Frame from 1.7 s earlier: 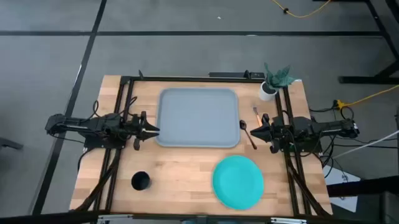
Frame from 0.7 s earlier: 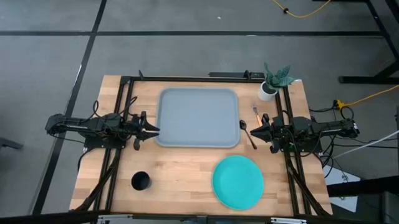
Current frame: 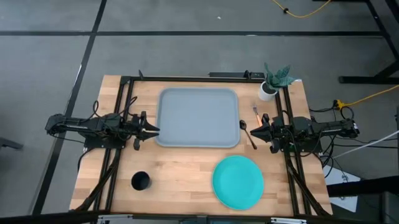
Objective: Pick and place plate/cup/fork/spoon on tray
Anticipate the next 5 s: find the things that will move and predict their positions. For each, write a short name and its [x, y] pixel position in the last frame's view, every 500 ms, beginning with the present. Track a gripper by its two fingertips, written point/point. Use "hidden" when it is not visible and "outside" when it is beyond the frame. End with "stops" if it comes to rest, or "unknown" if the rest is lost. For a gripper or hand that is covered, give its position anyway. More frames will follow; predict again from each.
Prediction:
robot's left gripper: [160, 130]/[159, 134] [160, 131]/[159, 135] [159, 123]/[159, 126] [155, 111]/[155, 115] [150, 118]/[148, 122] [157, 147]/[157, 151] [151, 162]/[151, 166] [147, 170]/[146, 175] [147, 171]/[147, 176] [145, 170]/[145, 174] [151, 163]/[151, 167]
robot's right gripper: [251, 134]/[251, 132] [251, 133]/[251, 132] [251, 128]/[251, 127] [251, 127]/[251, 125] [253, 119]/[253, 118] [252, 121]/[252, 120] stops

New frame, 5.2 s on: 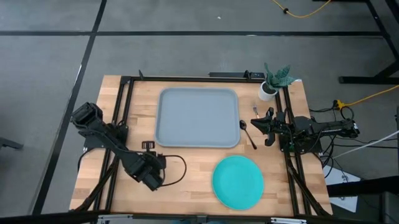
robot's left gripper: [156, 157]/[156, 161] [158, 158]/[158, 158] [168, 139]/[168, 139] [183, 92]/[183, 92] [171, 91]/[171, 91] [169, 92]/[169, 93] stops

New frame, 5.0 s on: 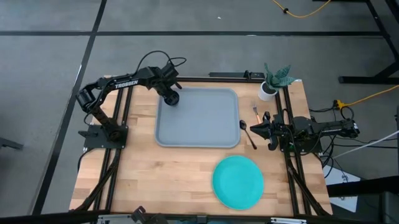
robot's left gripper: [169, 94]/[170, 94] [168, 94]/[169, 96] [167, 92]/[170, 95] [170, 87]/[172, 90] [182, 110]/[184, 113] [181, 107]/[182, 111] [178, 102]/[180, 105] [180, 109]/[180, 112] [163, 121]/[163, 125] [163, 122]/[164, 127] [162, 126]/[161, 131]

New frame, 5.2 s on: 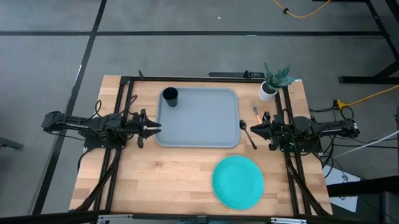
robot's right gripper: [251, 130]/[251, 128] [251, 131]/[251, 129] [252, 129]/[252, 127] [267, 127]/[266, 125] [248, 124]/[249, 123] [263, 125]/[264, 124] [256, 126]/[257, 125] [255, 124]/[256, 123] [255, 127]/[258, 125] stops

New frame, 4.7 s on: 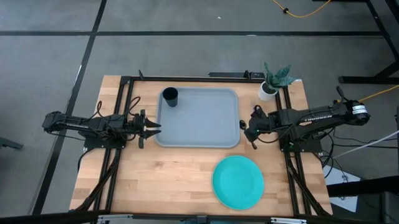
fork with orange handle: [259, 119] [259, 119] [259, 119] [259, 119] [258, 119] [257, 119] [246, 118] [236, 118] [228, 118] [230, 118] [231, 118]
robot's right gripper: [252, 129]/[256, 126] [256, 130]/[260, 127] [259, 124]/[264, 122] [258, 126]/[263, 124] [258, 126]/[261, 124] [257, 125]/[259, 125] [241, 121]/[243, 120] [227, 127]/[229, 127] [229, 126]/[231, 126] stops

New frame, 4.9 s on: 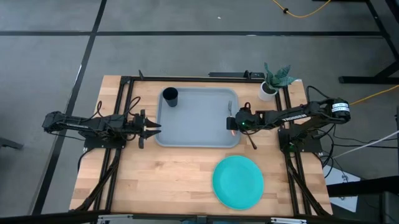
dark spoon: [247, 134] [247, 134] [247, 134] [247, 134] [247, 134] [247, 134] [247, 134] [246, 129] [236, 120] [226, 115] [227, 116]
robot's right gripper: [231, 126]/[233, 126] [232, 126]/[234, 127] [231, 125]/[234, 125] [227, 122]/[232, 122] [245, 130]/[249, 128] [247, 139]/[252, 136] [247, 139]/[251, 137] [251, 135]/[252, 135] [235, 122]/[235, 122] [225, 119]/[225, 119] [227, 118]/[227, 118]

